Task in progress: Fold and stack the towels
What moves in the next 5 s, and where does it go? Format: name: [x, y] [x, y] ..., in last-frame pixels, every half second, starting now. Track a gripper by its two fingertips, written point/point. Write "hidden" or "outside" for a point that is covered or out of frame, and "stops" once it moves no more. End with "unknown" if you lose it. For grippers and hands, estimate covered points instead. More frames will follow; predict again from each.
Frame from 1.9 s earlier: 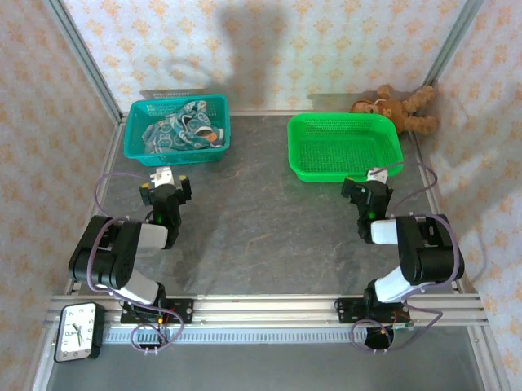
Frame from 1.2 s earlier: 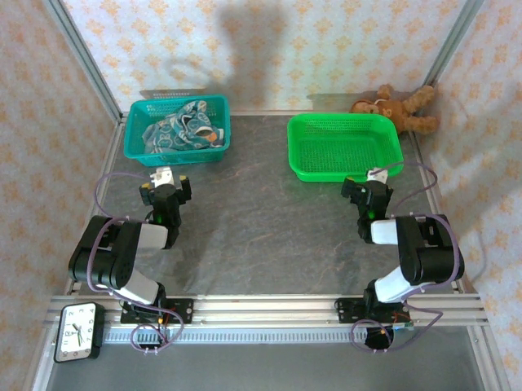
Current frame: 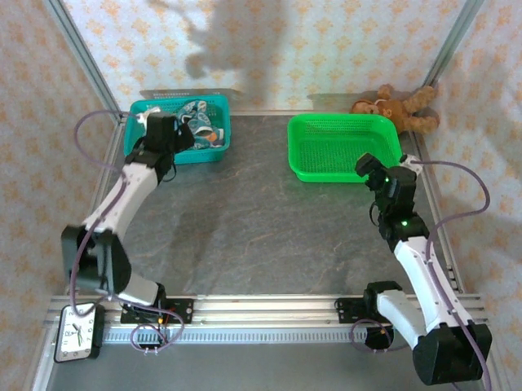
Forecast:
teal bunny-patterned towel: [186, 127] [186, 127] [186, 128] [187, 128] [194, 124] [204, 119] [214, 114] [251, 173] [261, 154] [263, 181] [265, 208]
robot's left gripper: [153, 144]/[181, 132] [178, 134]/[198, 128] [174, 132]/[186, 130] [178, 131]/[178, 131] [173, 109]/[173, 109] [171, 81]/[171, 81] [195, 67]/[195, 67] [240, 130]/[240, 130] [255, 131]/[255, 131] [251, 201]/[265, 200] [236, 215]/[250, 215]
robot's right gripper: [369, 158]/[392, 176] [342, 168]/[367, 183] [336, 168]/[362, 182] [335, 166]/[361, 181] [333, 167]/[358, 182] [324, 166]/[349, 180] [317, 163]/[342, 177] [318, 171]/[342, 185] [320, 173]/[343, 187] [308, 182]/[333, 193] [285, 203]/[308, 206]

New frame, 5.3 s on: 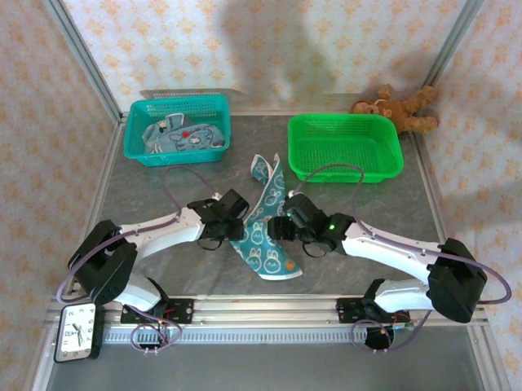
teal bunny-patterned towel: [266, 224] [266, 225] [268, 202] [270, 199] stops
robot's left gripper: [224, 232]/[238, 231] [234, 238]/[234, 238] [232, 202]/[232, 202] [237, 193]/[241, 193] [221, 202]/[236, 202] [237, 210]/[242, 209] [254, 196]/[259, 195] [226, 204]/[238, 203] [225, 207]/[237, 206] [226, 214]/[237, 213] [229, 214]/[235, 214]
robot's right gripper: [272, 226]/[290, 225] [274, 238]/[274, 238] [282, 204]/[282, 204] [283, 196]/[283, 196] [280, 196]/[291, 196] [285, 204]/[295, 205] [292, 209]/[301, 210] [302, 226]/[310, 227] [300, 228]/[309, 229] stops

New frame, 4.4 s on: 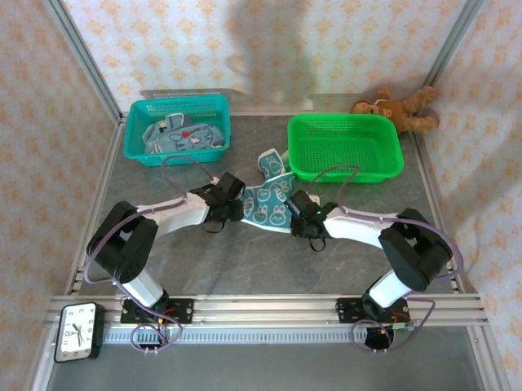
teal bunny-patterned towel: [272, 198] [272, 198] [272, 199] [271, 195] [270, 197] [271, 200] [271, 200] [272, 200] [271, 198] [262, 167] [249, 142]
robot's left gripper: [226, 213]/[237, 212] [229, 214]/[236, 214] [234, 215]/[234, 215] [232, 201]/[232, 201] [224, 207]/[230, 206] [233, 230]/[242, 229] [236, 227]/[246, 226] [232, 226]/[243, 225] [237, 225]/[237, 225] [229, 159]/[229, 159] [205, 93]/[205, 93]
robot's right gripper: [298, 227]/[306, 228] [300, 227]/[306, 228] [303, 227]/[303, 227] [300, 209]/[300, 209] [303, 209]/[303, 209] [304, 230]/[304, 230] [303, 230]/[303, 230] [303, 231]/[303, 231] [302, 229]/[302, 229] [293, 162]/[294, 162] [299, 91]/[299, 91]

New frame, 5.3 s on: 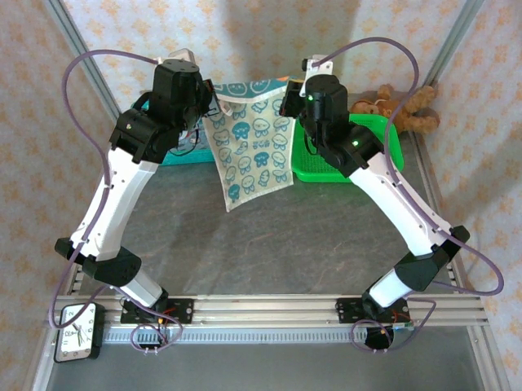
teal bunny-patterned towel: [250, 140] [242, 147] [248, 164] [253, 182] [257, 198] [258, 205] [258, 209] [258, 212] stops
robot's left gripper: [204, 90]/[204, 90] [198, 107]/[198, 107] [181, 125]/[181, 125] [209, 131]/[209, 131] [219, 155]/[219, 155] [218, 184]/[218, 184] [224, 205]/[224, 205] [223, 212]/[223, 212] [228, 232]/[228, 232] [229, 238]/[229, 238] [229, 227]/[229, 227]
robot's right gripper: [294, 83]/[294, 83] [288, 102]/[288, 102] [292, 119]/[292, 119] [285, 121]/[285, 121] [282, 145]/[282, 145] [287, 176]/[287, 176] [286, 195]/[286, 195] [288, 199]/[289, 199] [294, 220]/[294, 220] [294, 227]/[295, 227] [295, 219]/[295, 219]

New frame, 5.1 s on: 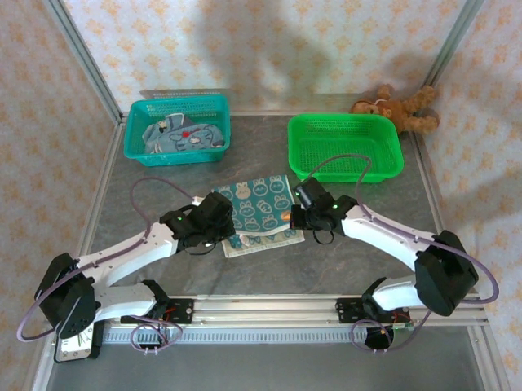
teal bunny-patterned towel: [257, 216] [257, 217] [257, 217] [257, 217] [257, 217] [253, 223] [250, 228] [247, 233] stops
robot's left gripper: [229, 228]/[229, 228] [229, 228]/[229, 228] [229, 242]/[234, 240] [224, 239]/[236, 235] [233, 243]/[235, 242] [220, 253]/[222, 253] [210, 230]/[210, 230] [214, 205]/[214, 205] [204, 211]/[204, 211] [197, 203]/[197, 203] [196, 204]/[204, 201]
robot's right gripper: [296, 219]/[296, 219] [298, 218]/[298, 218] [298, 231]/[301, 231] [293, 226]/[304, 226] [294, 229]/[295, 229] [283, 249]/[285, 249] [276, 222]/[276, 222] [277, 199]/[278, 199] [273, 196]/[273, 196] [268, 190]/[271, 190] [274, 185]/[281, 186]

